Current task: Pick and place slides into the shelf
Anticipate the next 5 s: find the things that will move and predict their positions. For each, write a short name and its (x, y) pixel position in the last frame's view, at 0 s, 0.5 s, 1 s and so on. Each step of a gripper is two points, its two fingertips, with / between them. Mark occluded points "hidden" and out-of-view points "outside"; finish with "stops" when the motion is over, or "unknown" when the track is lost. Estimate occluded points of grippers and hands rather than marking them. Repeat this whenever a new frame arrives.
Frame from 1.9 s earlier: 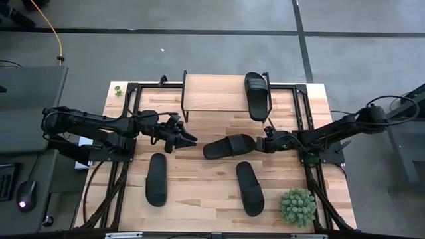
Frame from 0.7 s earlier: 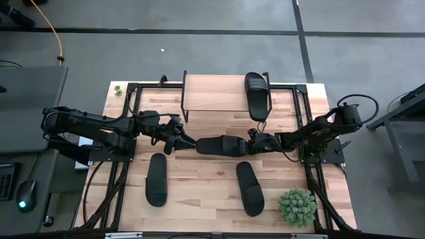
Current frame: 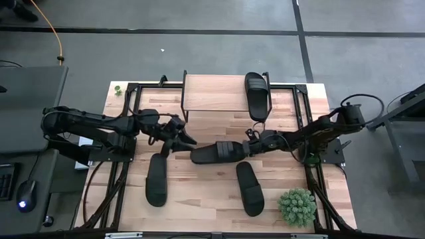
black slide sandal: (219, 153) (226, 139) (230, 131) (231, 129) (227, 129) (221, 131) (219, 134) (218, 130) (217, 126) stops
robot's left gripper: (197, 144)/(194, 149) (194, 135)/(191, 143) (185, 113)/(183, 124) (189, 115)/(186, 125) (194, 111)/(191, 121) (193, 120)/(191, 131) (195, 129)/(192, 139) (195, 125)/(193, 137) (199, 131)/(196, 142) (199, 131)/(196, 140) (198, 133)/(197, 137)
robot's right gripper: (230, 153)/(230, 153) (239, 143)/(239, 143) (250, 135)/(250, 135) (258, 125)/(258, 125) (253, 126)/(253, 126) (244, 127)/(244, 127) (241, 126)/(241, 126) (241, 124)/(241, 124) (240, 118)/(240, 118) stops

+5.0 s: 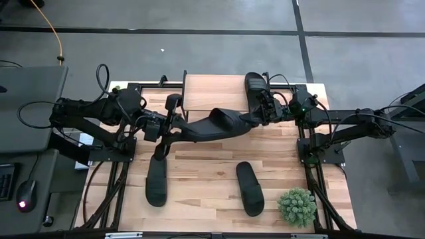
black slide sandal: (218, 125) (214, 119) (211, 112) (215, 103) (220, 98) (224, 96) (228, 95) (230, 95) (231, 96) (233, 96) (235, 97)
robot's left gripper: (198, 133)/(197, 137) (200, 129)/(199, 133) (201, 121)/(200, 126) (209, 113)/(208, 118) (221, 115)/(221, 119) (229, 107)/(228, 111) (236, 105)/(235, 109) (239, 103)/(238, 106) (240, 101)/(240, 104) (243, 104)/(242, 107) (244, 104)/(243, 107)
robot's right gripper: (239, 117)/(239, 117) (238, 115)/(236, 116) (238, 94)/(237, 96) (259, 53)/(257, 55) (259, 57)/(257, 58) (258, 59)/(256, 60) (258, 60)/(255, 61) (265, 59)/(262, 60) (269, 59)/(265, 59) stops

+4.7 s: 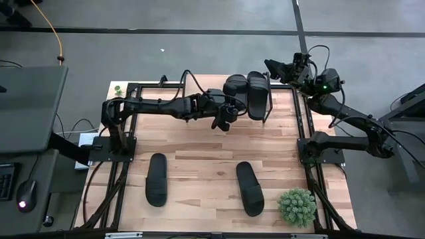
robot's left gripper: (244, 104)/(243, 107) (245, 105)/(244, 108) (249, 104)/(247, 112) (246, 104)/(244, 114) (245, 99)/(243, 109) (246, 99)/(244, 109) (246, 97)/(245, 113) (245, 102)/(244, 118) (232, 87)/(234, 104) (215, 77)/(220, 95) (203, 80)/(207, 98)
robot's right gripper: (269, 60)/(265, 60) (269, 61)/(264, 61) (269, 61)/(264, 61) (269, 62)/(264, 62) (269, 61)/(265, 62) (269, 61)/(265, 62) (268, 65)/(263, 65) (267, 67)/(262, 68) (258, 72)/(256, 72) (254, 76)/(252, 75) (247, 91)/(246, 90)

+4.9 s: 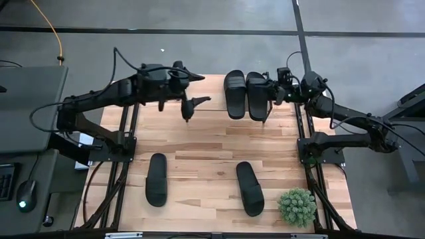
black slide sandal: (250, 189) (250, 189) (250, 189) (250, 189) (250, 189) (250, 189) (250, 189) (250, 189) (250, 189) (250, 189) (255, 196)
robot's left gripper: (205, 78)/(209, 97) (203, 99)/(204, 114) (204, 113)/(203, 128) (204, 118)/(203, 133) stops
robot's right gripper: (249, 86)/(248, 84) (244, 120)/(243, 119) (249, 147)/(249, 145) (254, 159)/(254, 157) (256, 179)/(256, 176) (253, 190)/(253, 186) (248, 190)/(248, 186) (248, 190)/(248, 187) (249, 192)/(249, 188) (249, 195)/(249, 191) (256, 205)/(256, 201)

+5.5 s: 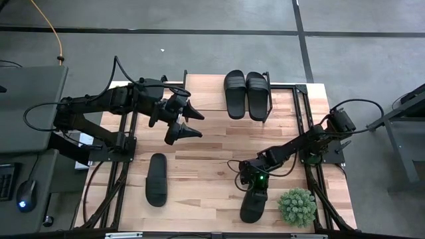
black slide sandal: (256, 197) (256, 197) (246, 186) (236, 171) (239, 145) (242, 129) (234, 116) (228, 110) (224, 108) (222, 110) (214, 108)
robot's left gripper: (204, 120)/(202, 135) (204, 119)/(202, 135) (204, 118)/(202, 134) (197, 108)/(195, 123) (191, 106)/(190, 121) (191, 106)/(190, 121) (191, 106)/(190, 121) (191, 106)/(190, 122) (191, 109)/(189, 127) (194, 106)/(192, 127) (195, 113)/(193, 133)
robot's right gripper: (256, 203)/(256, 203) (256, 203)/(256, 203) (245, 195)/(245, 195) (238, 177)/(238, 177) (240, 151)/(240, 151) (242, 135)/(242, 135) (234, 121)/(234, 121) (226, 111)/(226, 111) (225, 113)/(225, 113) (224, 112)/(224, 112) (215, 106)/(215, 106)

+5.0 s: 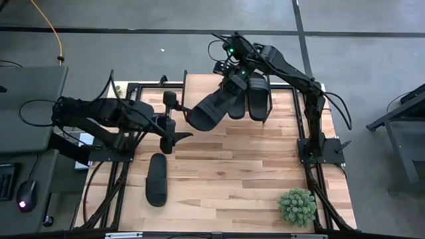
black slide sandal: (214, 108) (212, 115) (212, 115) (210, 115) (206, 114) (203, 113) (202, 108) (203, 101) (204, 93) (208, 91) (212, 92)
robot's left gripper: (195, 113)/(193, 133) (199, 113)/(197, 134) (199, 118)/(198, 128) (199, 123)/(199, 125) (199, 122)/(199, 123) (197, 119)/(197, 121) (193, 115)/(193, 118) (198, 102)/(198, 106) (206, 99)/(206, 101) (210, 94)/(210, 97) (215, 98)/(215, 101)
robot's right gripper: (215, 106)/(215, 106) (213, 114)/(213, 114) (212, 115)/(212, 115) (210, 113)/(210, 113) (209, 112)/(208, 112) (207, 99)/(207, 98) (210, 78)/(212, 78) (206, 68)/(207, 68) (212, 71)/(212, 70) (216, 80)/(214, 78) (214, 91)/(212, 88)

